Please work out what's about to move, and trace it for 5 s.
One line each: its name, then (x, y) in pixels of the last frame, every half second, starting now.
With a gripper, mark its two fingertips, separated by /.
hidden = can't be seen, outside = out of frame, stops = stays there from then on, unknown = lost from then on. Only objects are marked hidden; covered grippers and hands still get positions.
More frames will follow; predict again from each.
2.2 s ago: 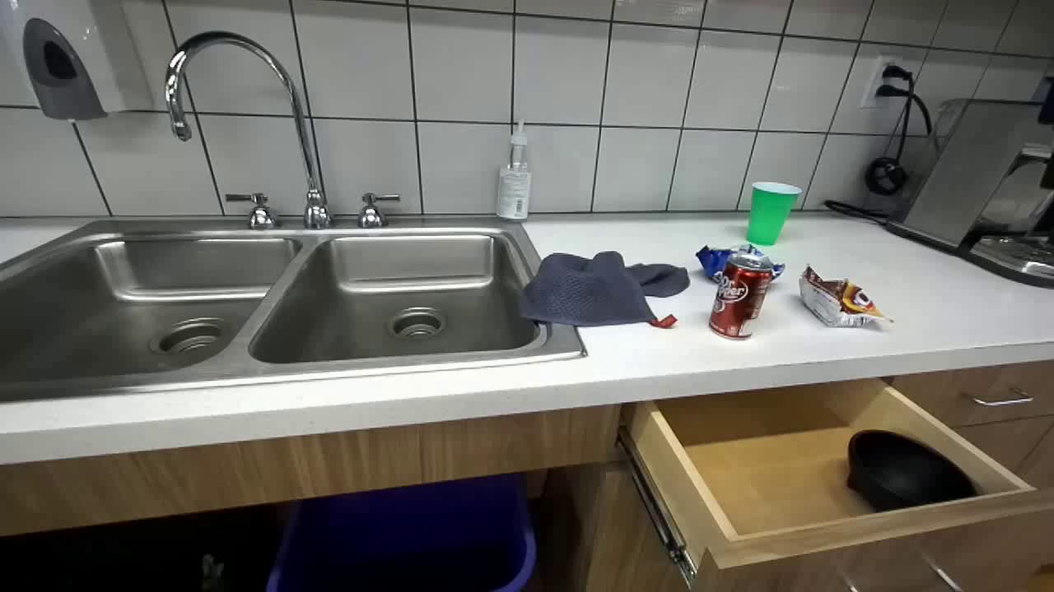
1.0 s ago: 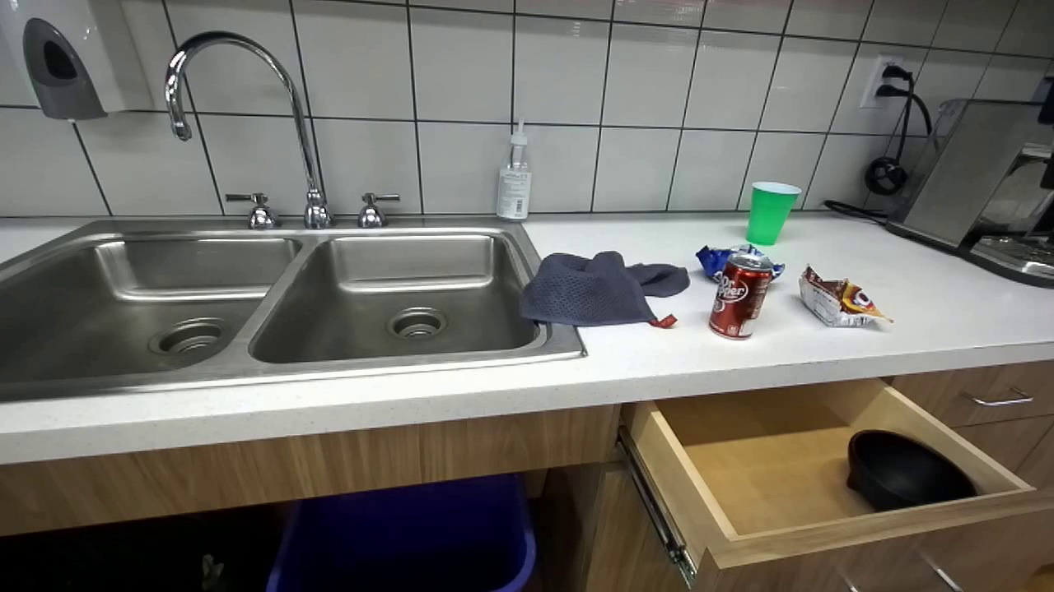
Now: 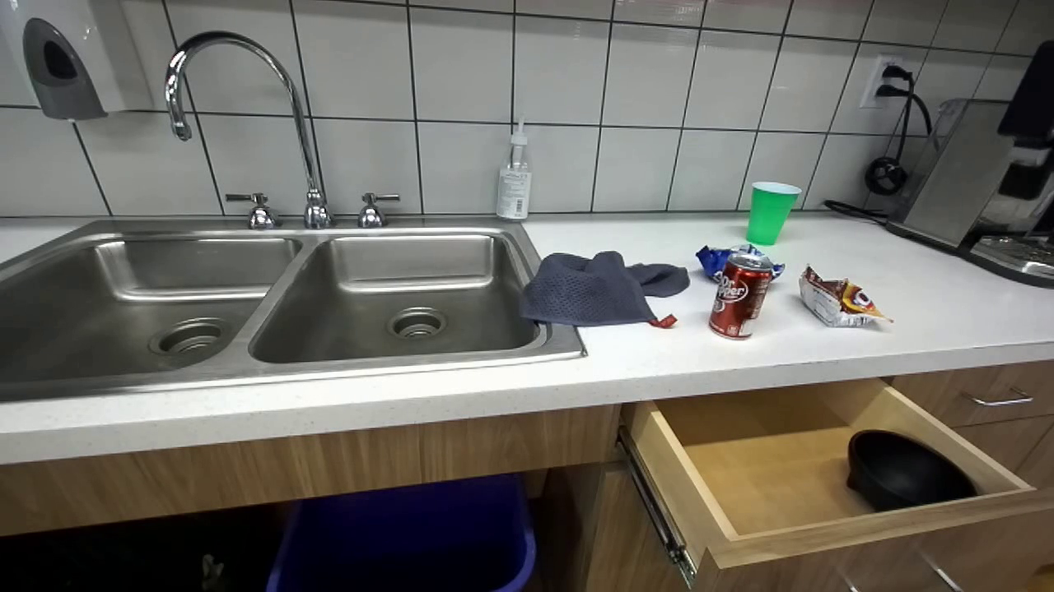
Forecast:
gripper: outside/(1022, 195) (1052, 189)/(971, 200) (1023, 208)/(933, 209) (998, 225)/(907, 215) (961, 249)/(875, 227) (941, 268)/(863, 240) (915, 285)/(846, 255) (895, 291)/(831, 263) (880, 299)/(821, 270) (871, 300)/(813, 271) (869, 298)/(813, 268)

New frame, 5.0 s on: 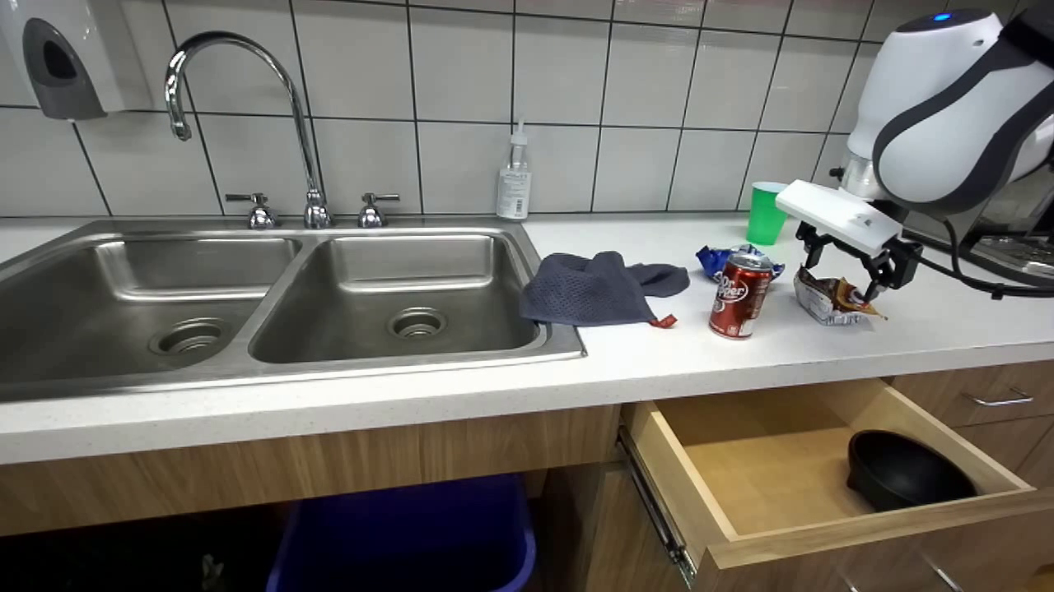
brown and white snack bag: (835, 299) (835, 299) (831, 298) (821, 294) (818, 295) (828, 296) (837, 297) (860, 316) (860, 353) (856, 389) (842, 418)
gripper: (869, 298)/(813, 268) (868, 298)/(812, 269) (850, 295)/(823, 281) (833, 288)/(832, 288) (829, 287)/(828, 286) (832, 283)/(831, 283) (850, 286)/(849, 286) (870, 304)/(868, 304) (868, 339)/(867, 339) (850, 368)/(849, 368) (832, 396)/(831, 396)

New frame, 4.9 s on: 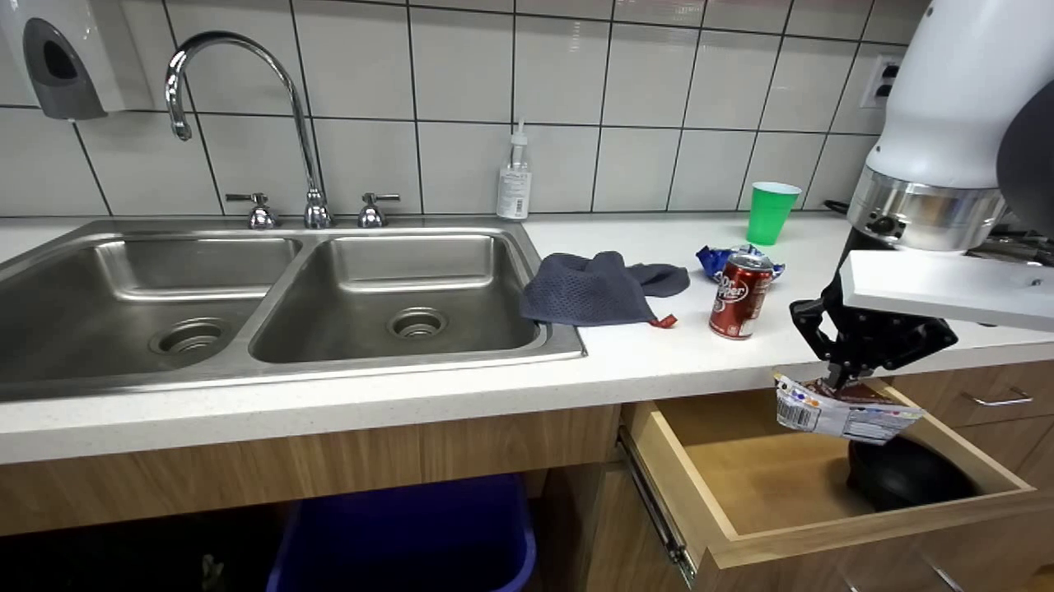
brown and white snack bag: (845, 411) (834, 439) (817, 444) (774, 488) (764, 498) stops
gripper: (836, 388)/(834, 388) (824, 415)/(823, 415) (807, 420)/(806, 420) (823, 412)/(777, 410) (848, 386)/(759, 378) (858, 354)/(769, 345) (863, 321)/(776, 311) (854, 289)/(771, 278) (844, 269)/(765, 258) (829, 257)/(754, 246) (818, 246)/(748, 235)

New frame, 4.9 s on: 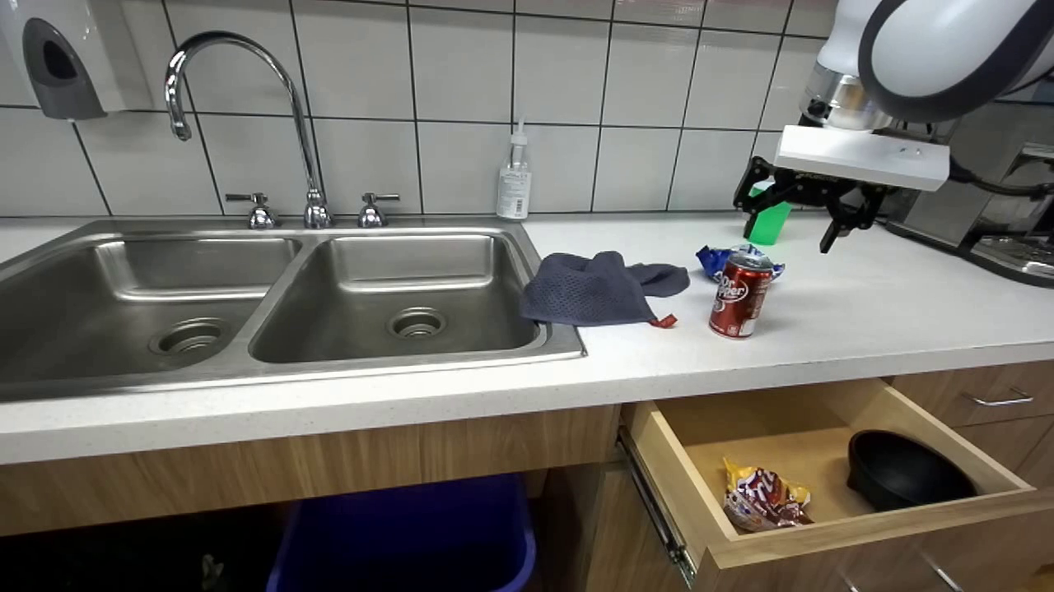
blue Doritos bag: (738, 265) (738, 265) (738, 265) (738, 265) (738, 265) (736, 265) (731, 265) (728, 265) (730, 264) (743, 259) (782, 267)
gripper: (819, 247)/(749, 236) (807, 240)/(742, 228) (788, 240)/(727, 227) (772, 244)/(716, 229) (767, 249)/(712, 233) (753, 249)/(717, 238) (736, 248)/(732, 247) (734, 251)/(733, 251) (732, 246)/(731, 246) (744, 240)/(744, 239) (777, 241)/(777, 241)

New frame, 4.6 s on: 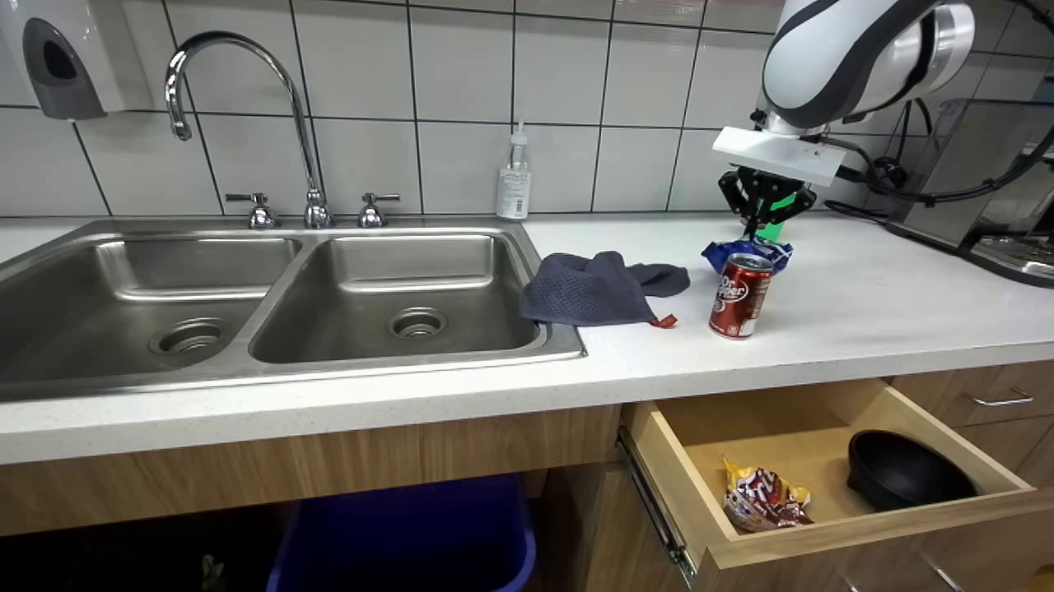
blue Doritos bag: (746, 258) (791, 270) (833, 284) (851, 320) (870, 356) (871, 388) (867, 420) (850, 442) (831, 463) (820, 462) (814, 460)
gripper: (749, 239)/(749, 239) (786, 243)/(785, 243) (835, 258)/(834, 257) (875, 284)/(874, 284) (876, 326)/(875, 326) (865, 360)/(864, 360) (859, 389)/(858, 389) (861, 402)/(860, 402) (878, 404)/(847, 401) (912, 402)/(821, 393) (929, 413)/(822, 402)

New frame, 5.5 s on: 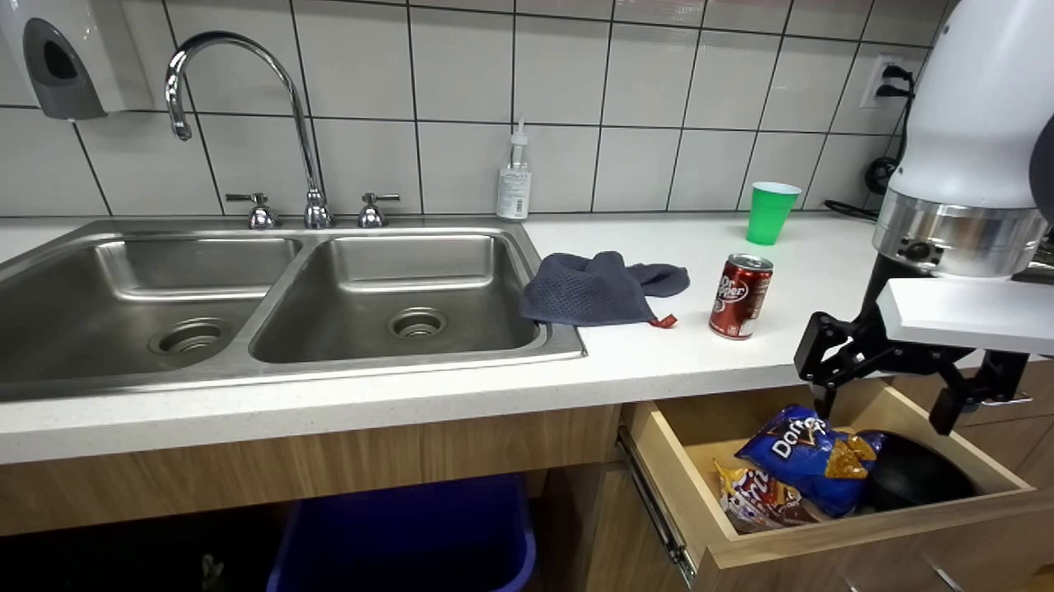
gripper: (928, 424)/(822, 414) (952, 436)/(845, 432) (989, 447)/(880, 450) (1037, 470)/(926, 479) outside/(964, 522) outside/(981, 556) outside/(990, 579) outside/(966, 578) (1038, 549)/(933, 563) (1025, 539)/(921, 550) (1021, 533)/(917, 541)

